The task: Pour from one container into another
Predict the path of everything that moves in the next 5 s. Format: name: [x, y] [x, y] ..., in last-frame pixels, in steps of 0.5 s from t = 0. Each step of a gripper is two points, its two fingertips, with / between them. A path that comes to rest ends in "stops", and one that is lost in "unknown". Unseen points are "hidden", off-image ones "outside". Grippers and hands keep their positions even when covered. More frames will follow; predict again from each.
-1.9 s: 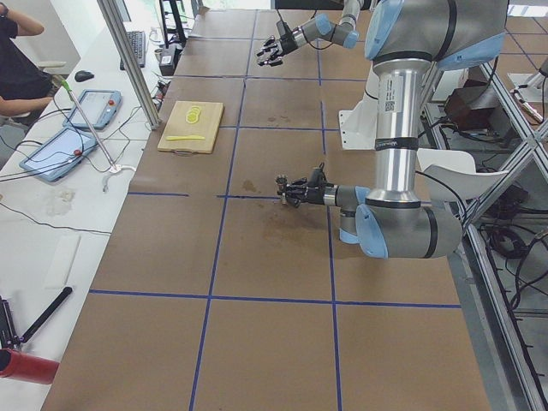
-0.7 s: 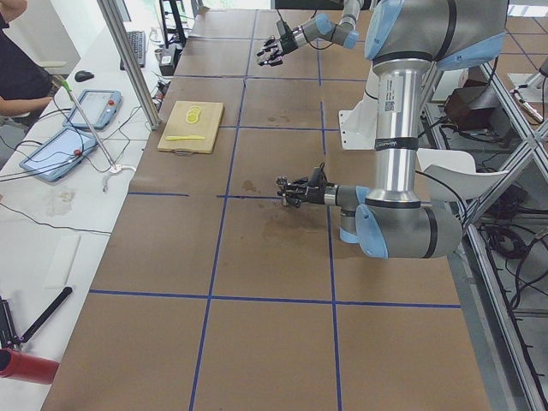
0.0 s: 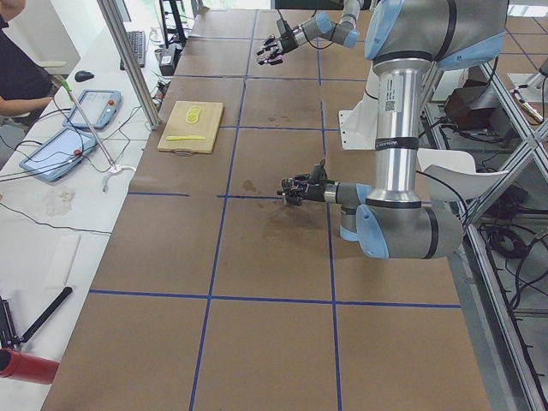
small clear glass: [261, 57] [261, 57] [261, 57] [261, 57] [261, 57] [262, 57] [263, 57] [264, 57] [268, 57] [272, 61] [275, 65]
robot's left gripper: [277, 192]/[281, 184] [277, 192]/[283, 181] [278, 195]/[286, 179] [278, 193]/[286, 176] [279, 188]/[287, 171] [271, 186]/[282, 169] [242, 202]/[256, 185] [216, 232]/[232, 215] [194, 244]/[210, 224] [203, 244]/[216, 222] [206, 239]/[218, 217]
robot's right gripper: [255, 63]/[253, 55] [255, 62]/[253, 54] [255, 62]/[253, 54] [255, 62]/[253, 54] [255, 62]/[253, 54] [255, 63]/[253, 55] [256, 64]/[255, 56] [259, 62]/[258, 55] [261, 62]/[261, 56] [265, 63]/[264, 57] [268, 69]/[267, 63]

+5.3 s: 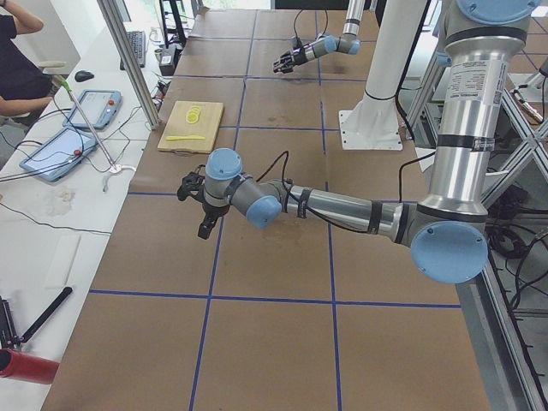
small clear glass: [277, 67] [280, 68] [282, 69] [284, 69] [286, 69] stops
robot's right gripper: [271, 73]/[271, 67] [274, 74]/[274, 69] [276, 76]/[275, 70] [277, 77]/[276, 72] [278, 78]/[278, 72] [282, 76]/[280, 70] [284, 77]/[283, 68] [286, 78]/[284, 69] [293, 72]/[289, 65] [299, 66]/[296, 59] [295, 57]/[292, 51]

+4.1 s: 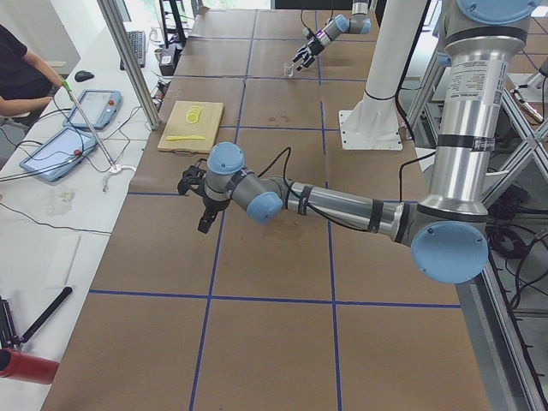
robot's left gripper: [205, 230]/[218, 208] [209, 235]/[221, 212] [213, 242]/[226, 219] [209, 254]/[223, 231] [201, 267]/[216, 241] [221, 279]/[234, 252] [221, 274]/[236, 249] [219, 271]/[235, 246] [219, 262]/[235, 238] [218, 259]/[235, 235] [217, 253]/[234, 230]
robot's right gripper: [295, 70]/[292, 63] [299, 64]/[295, 57] [293, 53]/[289, 47] [282, 36]/[278, 29] [275, 18]/[272, 12] [276, 12]/[274, 7] [273, 11]/[272, 6] stops

